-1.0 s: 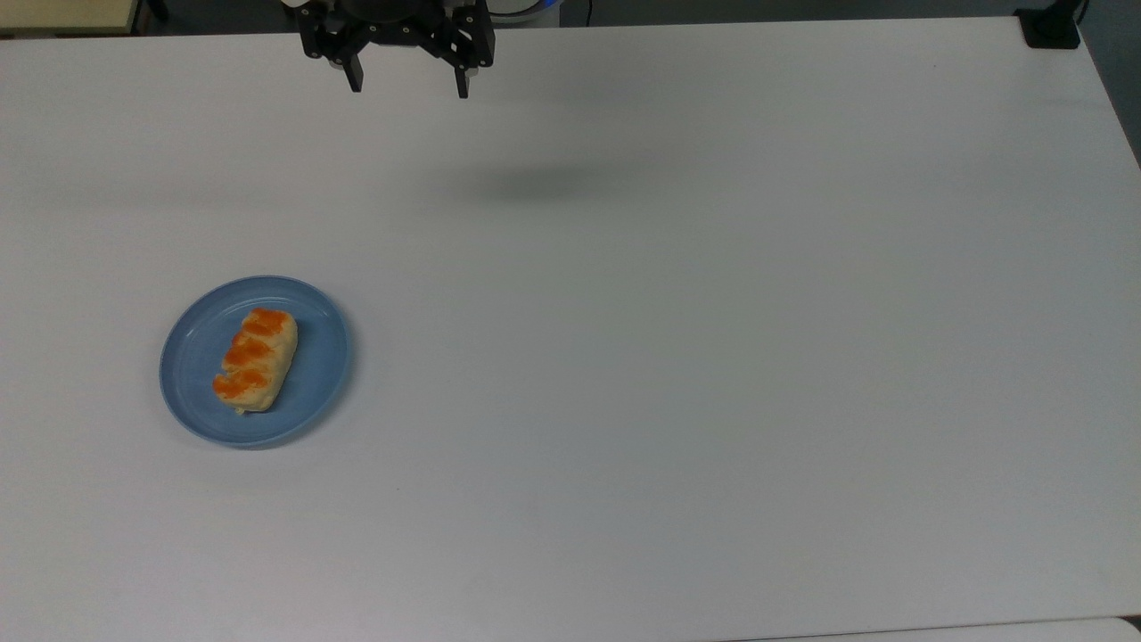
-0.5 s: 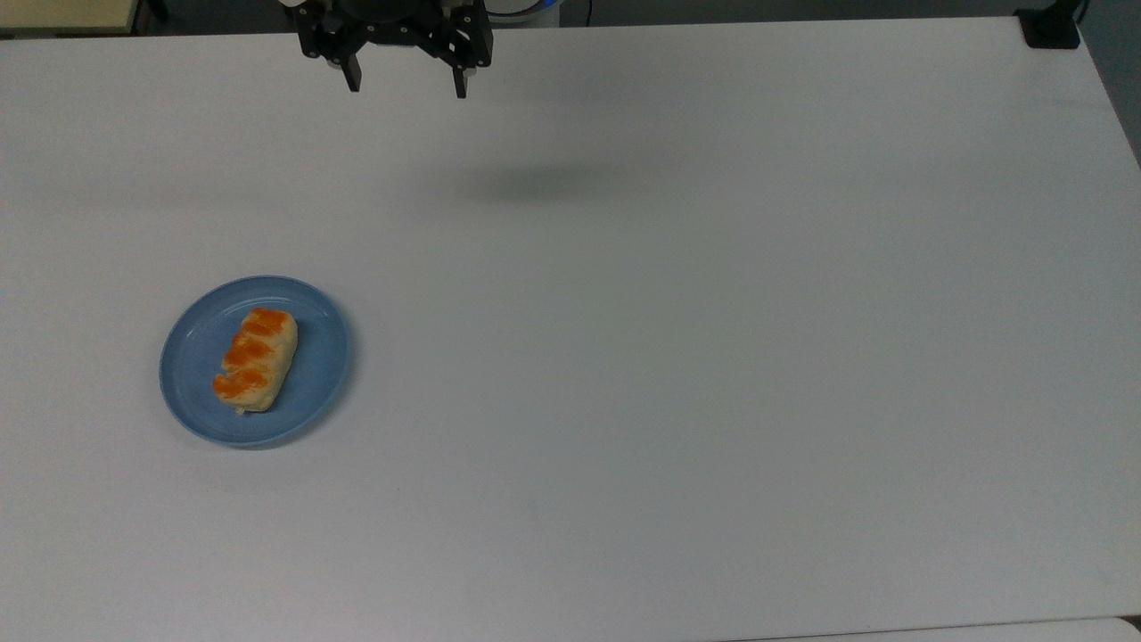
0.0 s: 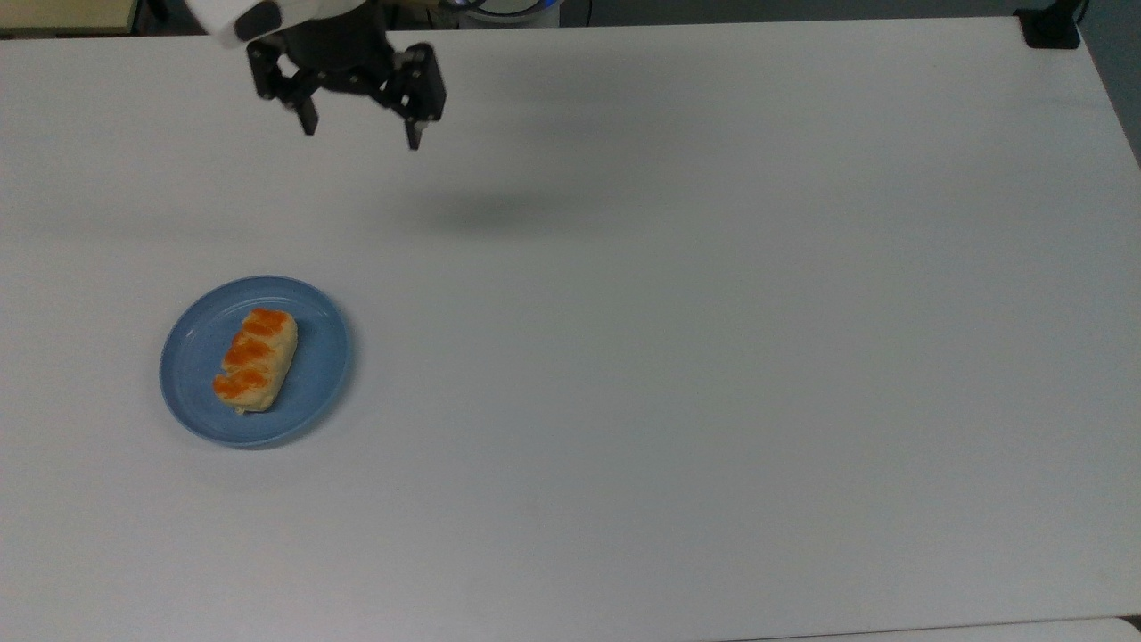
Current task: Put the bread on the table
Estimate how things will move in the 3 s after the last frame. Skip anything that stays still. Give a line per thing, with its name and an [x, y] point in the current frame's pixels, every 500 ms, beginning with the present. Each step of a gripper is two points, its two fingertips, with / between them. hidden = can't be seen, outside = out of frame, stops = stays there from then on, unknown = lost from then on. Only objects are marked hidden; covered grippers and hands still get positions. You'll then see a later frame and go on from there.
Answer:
golden bread roll: [257, 360] [256, 360] [246, 361] [248, 300] [303, 209] [262, 159] [249, 150]
gripper: [313, 129]/[408, 141] [189, 271]/[263, 309] [224, 340]/[285, 377] [206, 313]/[252, 331] [288, 193]/[339, 192] [234, 149]/[284, 151] [203, 140]/[280, 143]

